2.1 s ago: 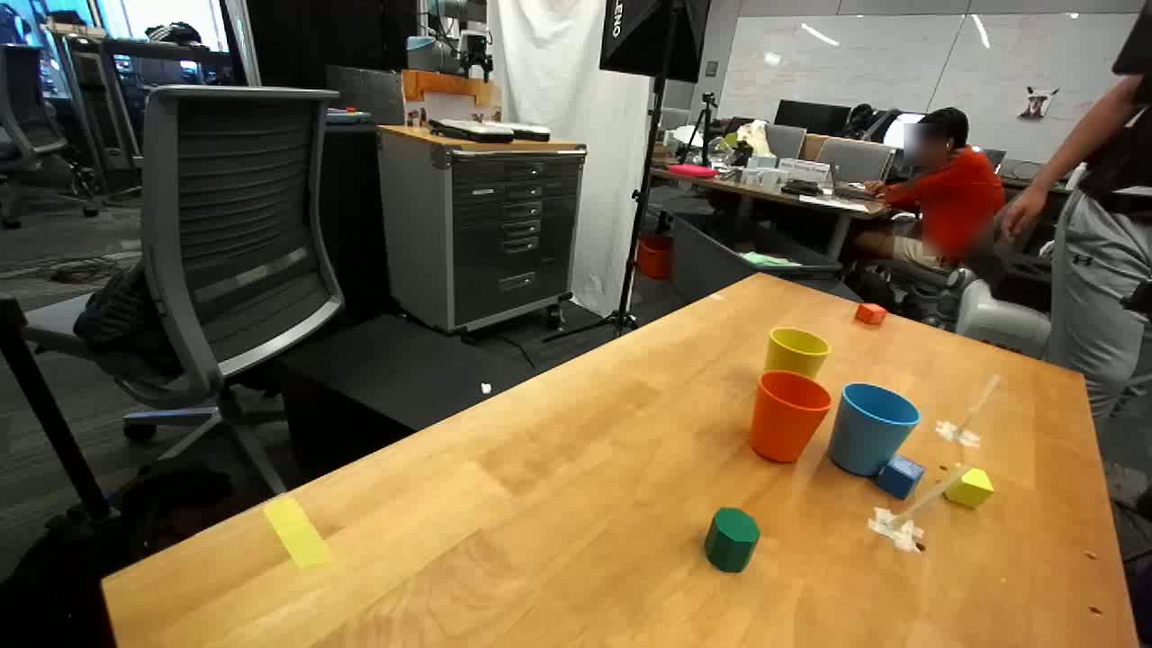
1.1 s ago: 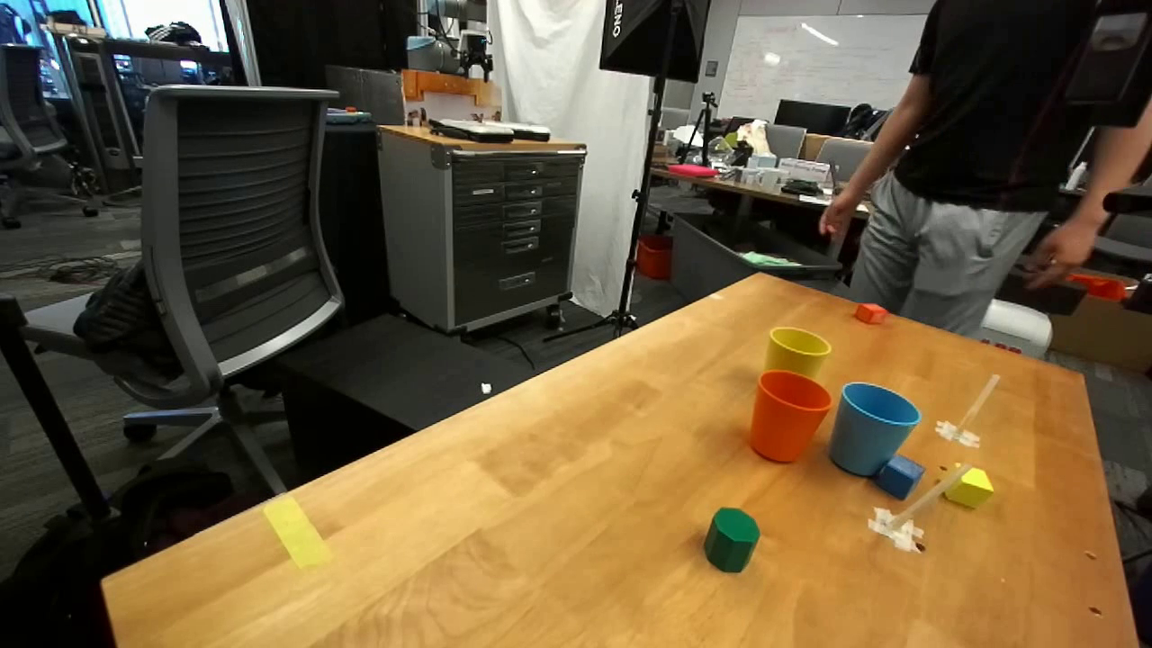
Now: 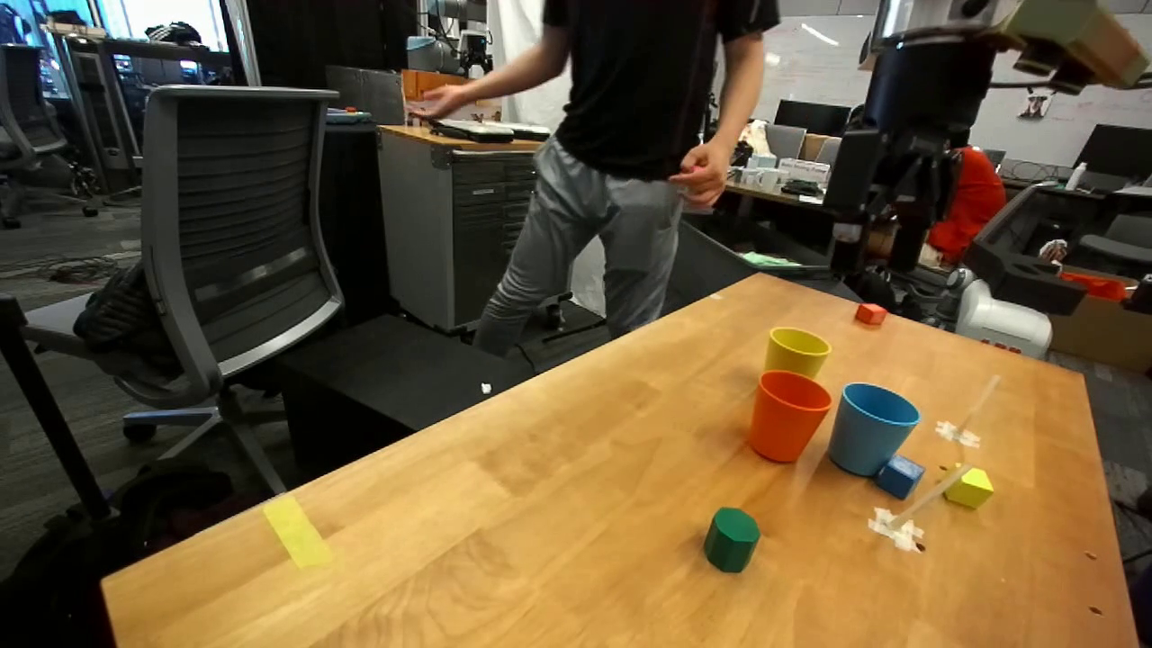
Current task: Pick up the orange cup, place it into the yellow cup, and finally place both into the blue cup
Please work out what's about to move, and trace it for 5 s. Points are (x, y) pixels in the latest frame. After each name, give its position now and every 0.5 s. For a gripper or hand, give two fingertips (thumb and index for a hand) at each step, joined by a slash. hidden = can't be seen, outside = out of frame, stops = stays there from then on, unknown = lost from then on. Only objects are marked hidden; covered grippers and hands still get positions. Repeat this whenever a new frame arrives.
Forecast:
orange cup: (788, 416) (788, 416) (788, 416) (788, 416) (787, 415) (778, 410) (782, 401) (801, 345) (820, 289) (834, 251) (827, 281)
gray office chair: (207, 288) (206, 288) (205, 288) (203, 288) (202, 290) (212, 297) (211, 291) (196, 283) (182, 276) (171, 270) (174, 270)
black jacket: (158, 320) (212, 233) (266, 145) (330, 68) (507, 128) (585, 141) (562, 144) (569, 144) (575, 144) (577, 145) (564, 151)
human hand on the left: (425, 92)/(403, 106) outside outside outside (274, 112)/(237, 86) (308, 94)/(280, 83) (303, 59)/(292, 76) (304, 121)/(309, 142) (305, 183)/(326, 209) (304, 235)/(337, 264) (293, 252)/(323, 273)
human hand on the right: (682, 164)/(670, 178) (579, 109)/(567, 121) (476, 53)/(465, 64) (380, 2)/(369, 11) outside (574, 4)/(563, 9) outside outside outside outside outside
gripper: (899, 270)/(848, 273) (845, 309)/(787, 310) (815, 349)/(754, 352) (789, 379)/(726, 385) (772, 400)/(718, 408) (754, 412)/(737, 414) (763, 397)/(759, 398) (783, 352)/(779, 353) (807, 236)/(802, 236) (816, 235)/(811, 235) (805, 274)/(801, 274)

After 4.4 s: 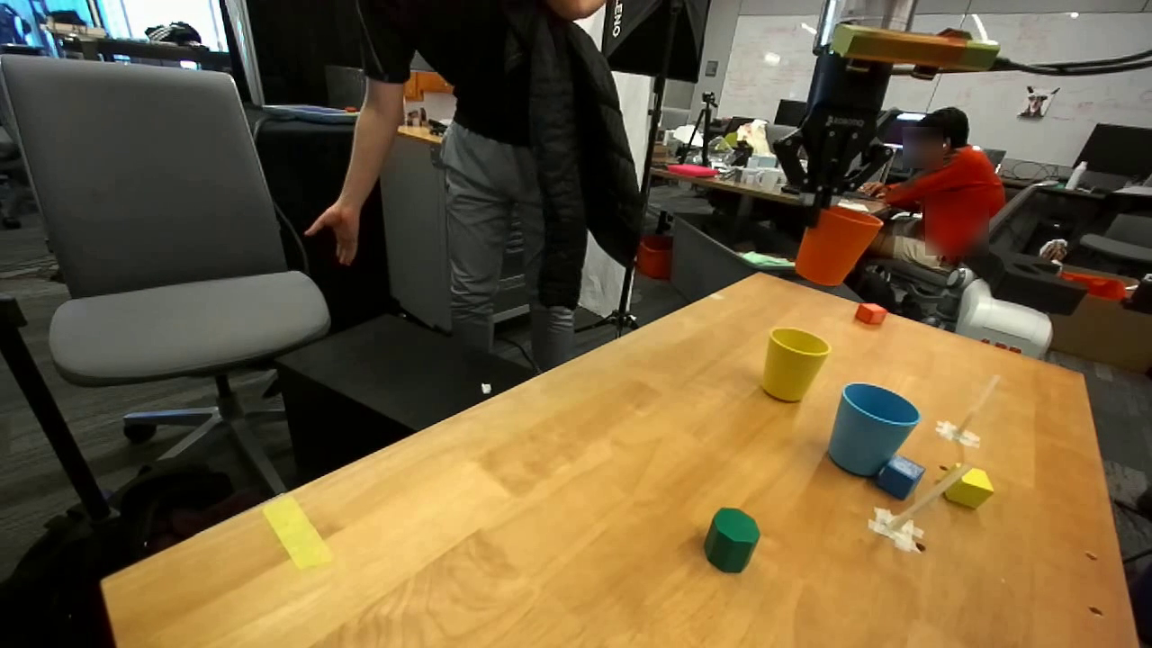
orange cup: (835, 245) (828, 275) (822, 305) (815, 324) (807, 335) (800, 347) stops
gray office chair: (171, 270) (173, 270) (175, 270) (197, 265) (230, 256) (264, 248) (287, 245) (324, 236) (328, 235) (315, 238) (303, 239)
black jacket: (580, 144) (567, 150) (554, 156) (550, 158) (551, 158) (552, 158) (563, 178) (564, 184) (566, 192) (533, 217) (502, 229)
human hand on the left: (306, 232)/(340, 263) (295, 249)/(326, 271) (285, 265)/(312, 279) (279, 270)/(294, 277) (276, 267)/(274, 268) (273, 264)/(253, 259) (256, 281)/(208, 274) (297, 284)/(241, 278) (318, 284)/(258, 283) (333, 287)/(284, 311) (345, 288)/(306, 319)
human hand on the right: outside outside (490, 49)/(475, 56) (495, 53)/(481, 58) (503, 61)/(490, 62) (512, 69)/(499, 65) outside outside outside outside (502, 171)/(495, 180)
gripper: (817, 228)/(813, 227) (807, 267)/(803, 267) (801, 296)/(797, 296) (797, 303)/(793, 303) (802, 298)/(783, 298) (821, 287)/(763, 288) (820, 254)/(752, 252) (820, 255)/(752, 254) (815, 285)/(749, 286) (809, 304)/(744, 303) (817, 334)/(752, 335)

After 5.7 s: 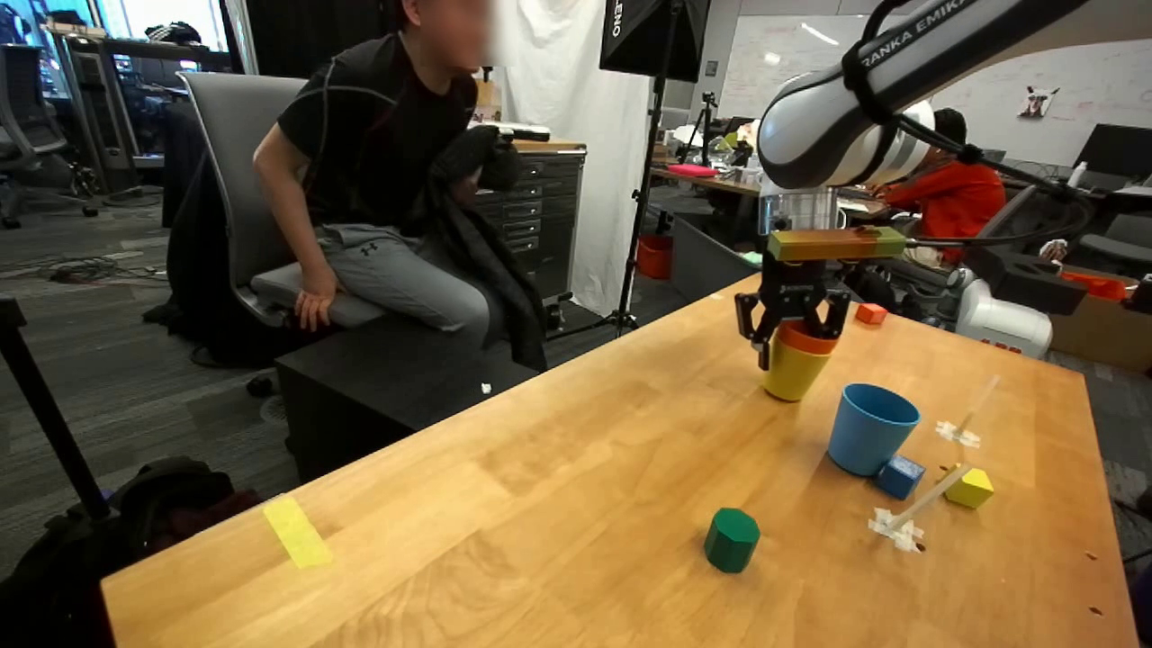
orange cup: (801, 355) (814, 358) (819, 355) (823, 295) (889, 245) (932, 290) (918, 341) (901, 362) (898, 374) (895, 383) (892, 388)
yellow cup: (796, 365) (811, 370) (815, 367) (818, 310) (880, 261) (921, 308) (909, 359) (892, 379) (890, 390) (888, 399) (885, 404)
black jacket: (486, 238) (464, 214) (418, 158) (374, 165) (414, 189) (419, 207) stops
human hand on the left: (347, 297)/(324, 328) (405, 223)/(415, 240) (394, 182)/(398, 193) (373, 188)/(370, 208) (486, 121)/(488, 135) (508, 150)/(513, 159) stops
human hand on the right: (479, 169)/(470, 171) (433, 124)/(421, 127) (380, 83)/(369, 94) (425, 182)/(416, 198) (461, 207)/(470, 227) (429, 256)/(438, 280) stops
gripper: (812, 368)/(767, 370) (793, 370)/(785, 370) (794, 365)/(789, 365) (794, 304)/(788, 304) (855, 257)/(849, 257) (900, 307)/(893, 307) (884, 358)/(878, 359) (869, 376)/(863, 376) (866, 391)/(860, 392) (862, 398)/(856, 399) (858, 400)/(852, 401)

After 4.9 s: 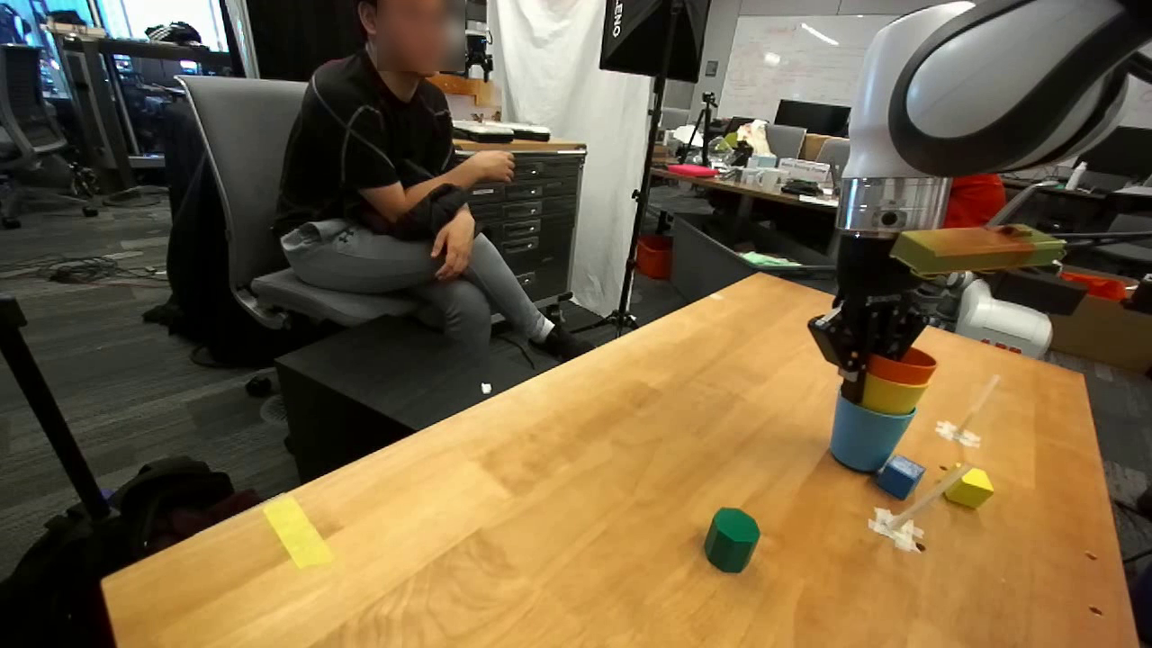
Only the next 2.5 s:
human hand on the left: (508, 157)/(513, 166) (508, 157)/(513, 166) (509, 157)/(515, 166) (507, 144)/(514, 153) (504, 130)/(512, 138) (502, 122)/(511, 130)
gripper: (859, 400)/(853, 401) (874, 399)/(839, 405) (893, 388)/(829, 399) (901, 343)/(840, 352) (953, 297)/(911, 311) (982, 277)/(955, 292)

